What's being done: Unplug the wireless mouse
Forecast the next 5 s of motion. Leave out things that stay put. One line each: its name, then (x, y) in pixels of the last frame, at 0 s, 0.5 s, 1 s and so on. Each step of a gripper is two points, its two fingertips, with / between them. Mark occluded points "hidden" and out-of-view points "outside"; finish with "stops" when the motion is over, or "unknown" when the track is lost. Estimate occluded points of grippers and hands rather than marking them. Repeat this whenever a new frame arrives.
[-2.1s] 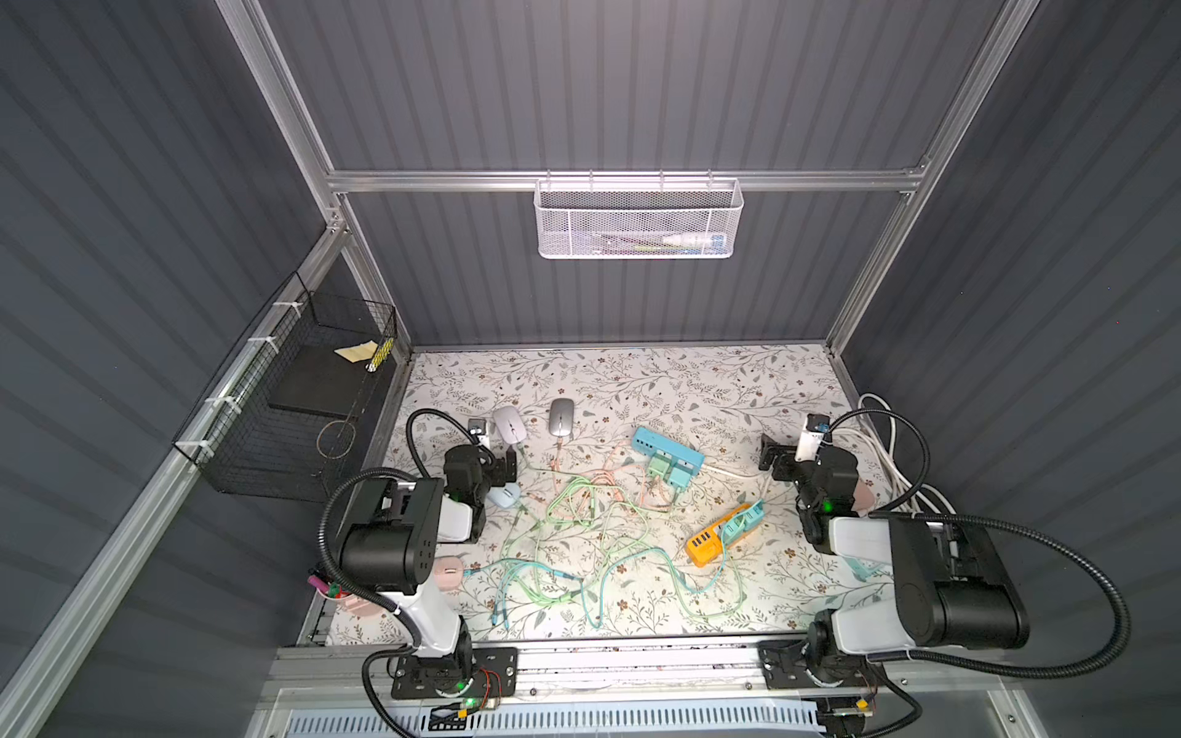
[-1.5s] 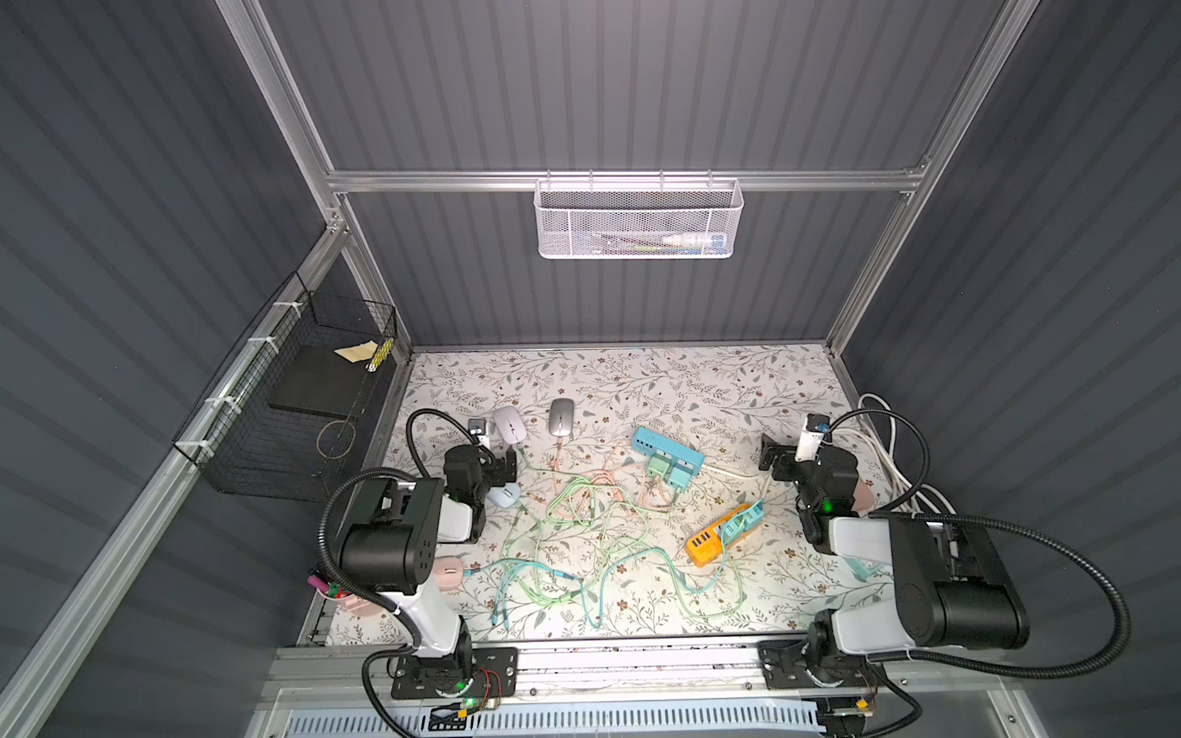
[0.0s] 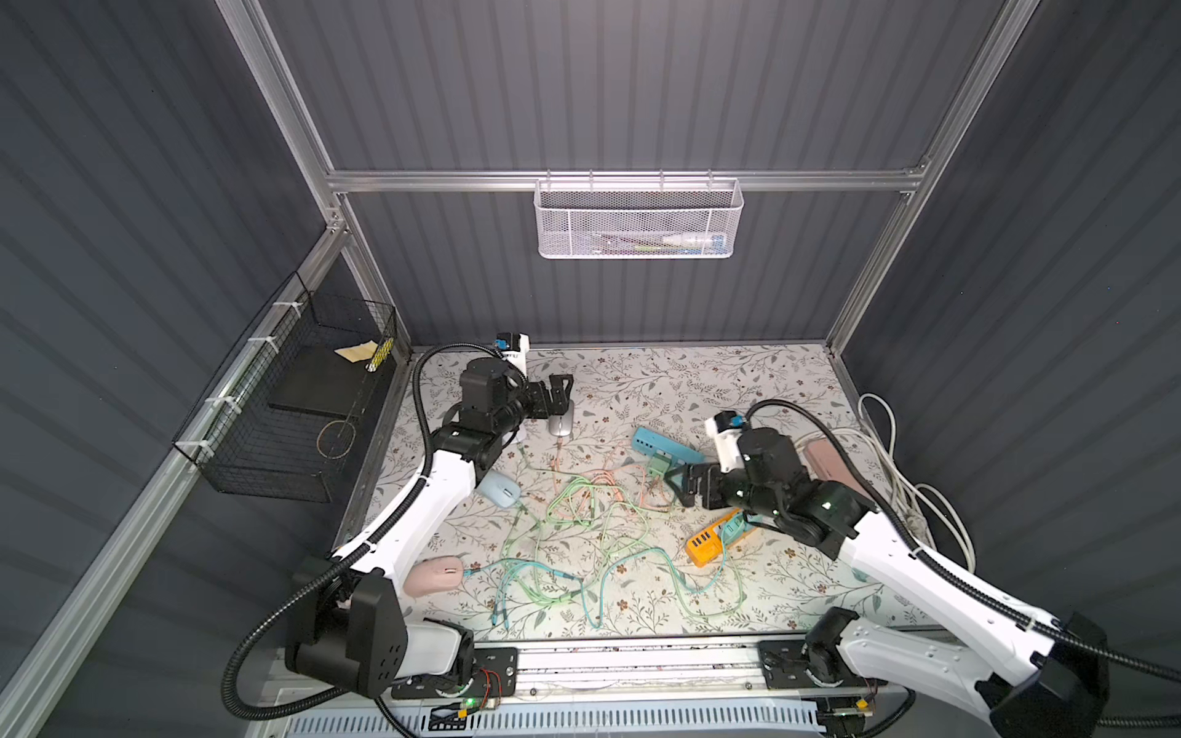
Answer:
robot's left gripper: (531, 379)/(572, 379) (570, 405)/(609, 413) (630, 443)/(659, 466) (656, 486)/(676, 502) (676, 520)/(694, 540) stops
robot's right gripper: (668, 475)/(706, 471) (698, 522)/(735, 513) (711, 548)/(743, 544) (730, 527)/(752, 530) (725, 541)/(745, 546) (725, 525)/(764, 544) (718, 505)/(754, 533) (724, 530)/(754, 555) (722, 519)/(751, 540) (721, 519)/(741, 534) (726, 521)/(738, 531)

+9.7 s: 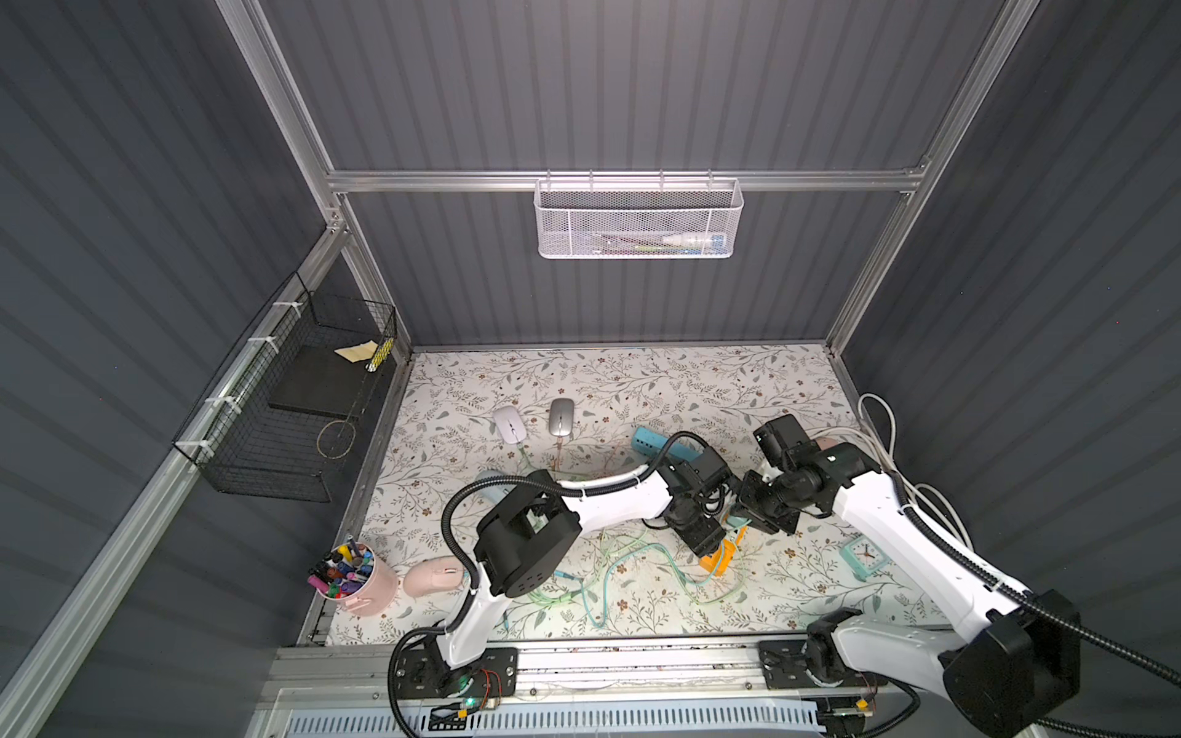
teal charger plug: (736, 518) (718, 514) (701, 510) (683, 506) (669, 513) (669, 516) (676, 516) (683, 514) (686, 513) hidden hidden
robot's left gripper: (692, 527)/(712, 550) (674, 507)/(694, 526) (688, 493)/(695, 527) (660, 483)/(668, 522) (664, 481)/(671, 522) (665, 501)/(667, 524) (662, 504)/(664, 527) (676, 496)/(678, 519) (652, 513)/(653, 535) (659, 505)/(663, 522) (683, 511)/(689, 527)
robot's right gripper: (733, 513)/(743, 520) (729, 504)/(739, 508) (701, 498)/(709, 500) (686, 503)/(692, 505) (671, 512)/(677, 514) (674, 510)/(684, 512) (686, 508)/(687, 508) (707, 503)/(707, 504) (729, 491)/(729, 491) (729, 495)/(729, 495) (739, 499)/(740, 499)

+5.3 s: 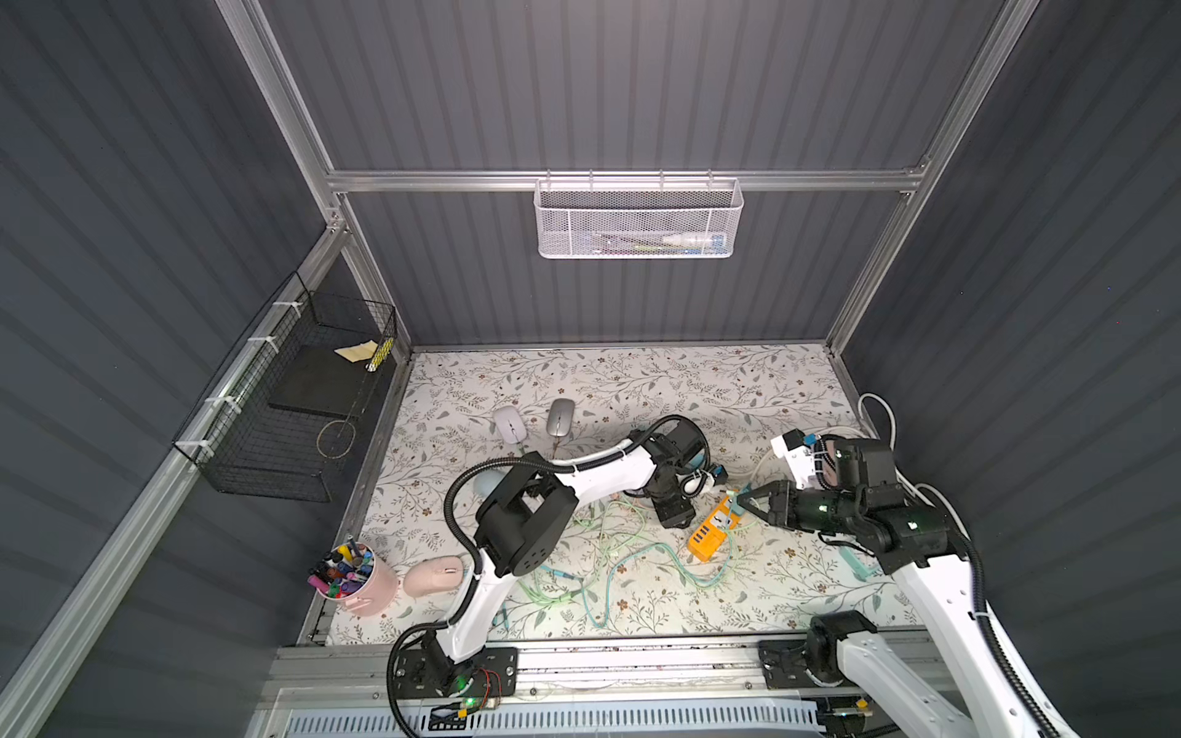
robot's left gripper: (678, 507)/(686, 526) (672, 450)/(695, 490) (574, 414)/(619, 439) (507, 426)/(559, 433) (487, 435)/(539, 436) (506, 431)/(556, 434) (515, 432)/(563, 434) (513, 433)/(562, 435) stops
robot's right gripper: (739, 500)/(740, 500) (726, 511)/(727, 511) (646, 561)/(647, 561) (572, 524)/(583, 517) (543, 535)/(553, 528) (618, 561)/(629, 554) (594, 566)/(609, 560) (588, 566)/(600, 565) (592, 565)/(604, 566) (595, 557)/(596, 558) (630, 513)/(630, 513)

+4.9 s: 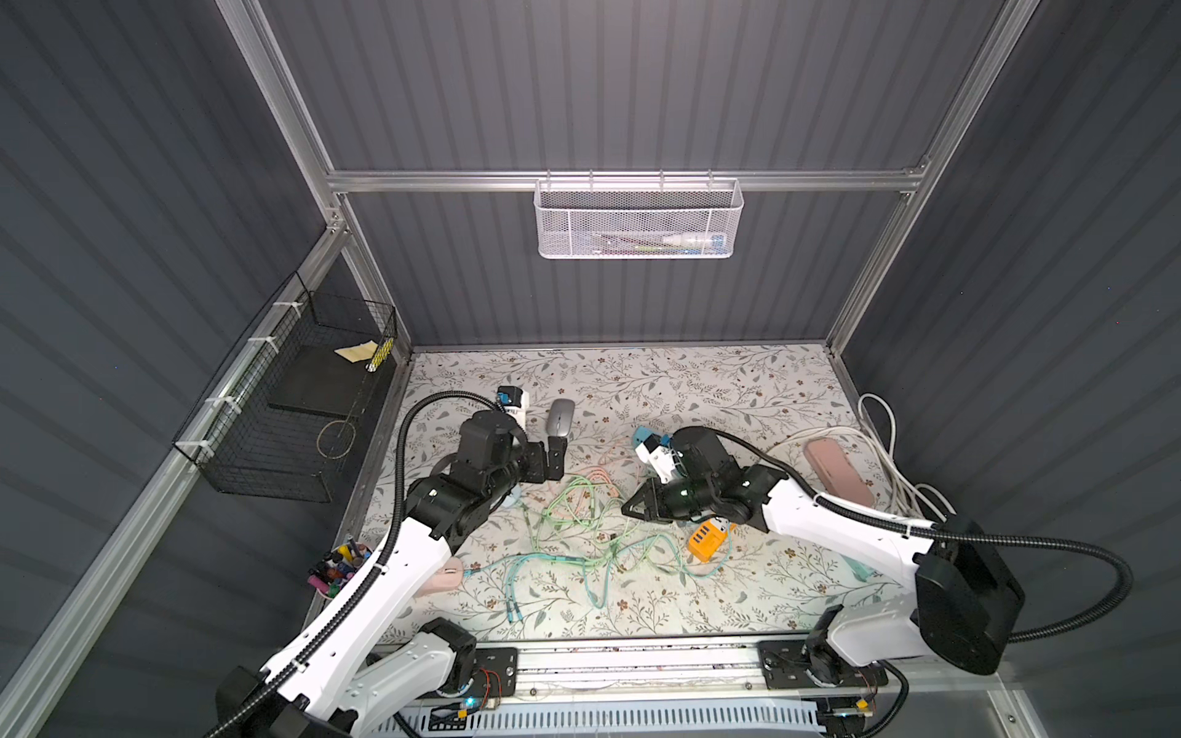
light blue wireless mouse: (500, 489) (506, 493) (515, 499) (519, 502) stops
robot's left gripper: (518, 439)/(565, 442) (524, 439)/(570, 442) (511, 457)/(544, 450) (513, 479)/(539, 460) (499, 485)/(527, 462) (515, 489)/(527, 476) (520, 519)/(542, 493) (514, 530)/(536, 501) (517, 521)/(537, 498) stops
robot's right gripper: (623, 511)/(623, 511) (651, 521)/(651, 521) (661, 544)/(673, 541) (582, 522)/(588, 517) (565, 538)/(572, 532) (568, 541)/(572, 538) (568, 541)/(568, 541) (566, 540)/(566, 540) (565, 540)/(565, 540) (564, 532)/(565, 532) (569, 528)/(569, 528)

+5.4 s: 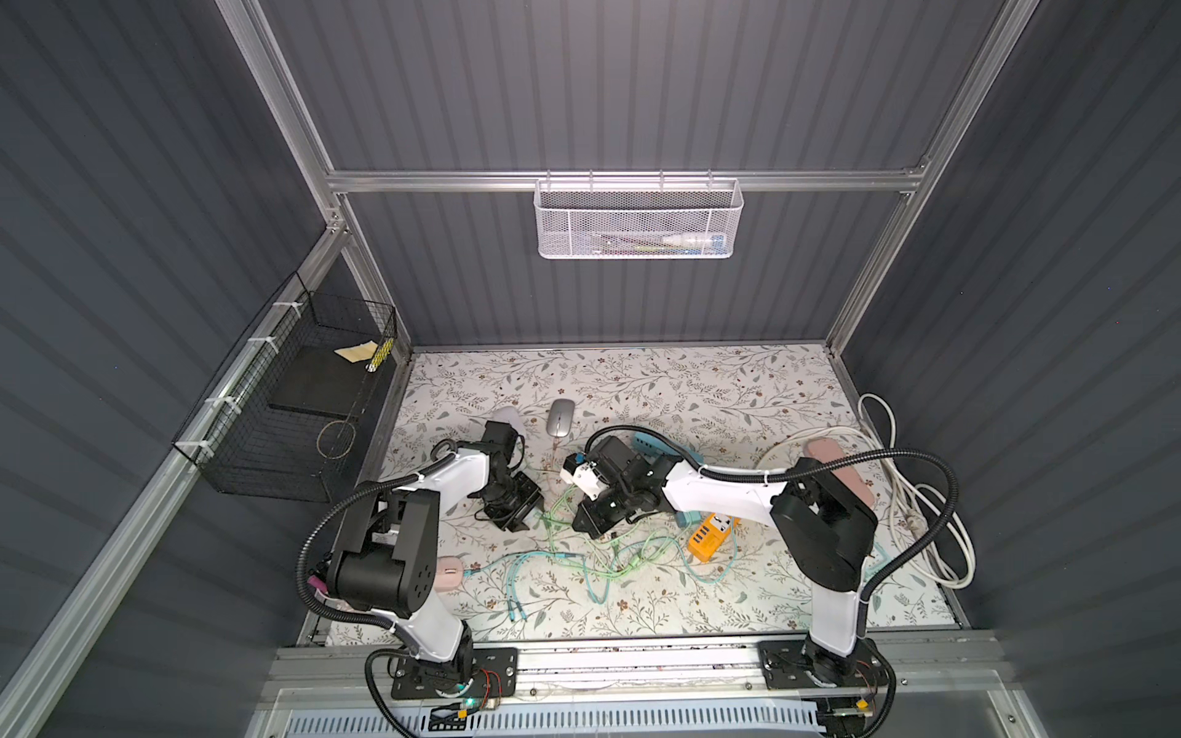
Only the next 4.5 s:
light blue wireless mouse: (522, 511) (526, 518) (575, 503) (578, 475) (586, 472) (597, 471) stops
light green cable: (611, 542) (614, 544) (613, 524) (618, 512) (623, 509) stops
robot's left gripper: (526, 525)/(539, 511) (500, 521)/(524, 492) (505, 486)/(537, 456) (565, 434)/(589, 455) (602, 441)/(621, 475) (608, 438)/(630, 471) (598, 436)/(623, 467) (593, 442)/(617, 471) (598, 444)/(619, 469) (604, 447)/(622, 471)
robot's right gripper: (576, 529)/(576, 529) (585, 539)/(585, 539) (563, 471)/(563, 471) (600, 447)/(600, 447) (605, 446)/(605, 446) (611, 439)/(612, 439) (616, 427)/(616, 427) (621, 417)/(621, 417) stops

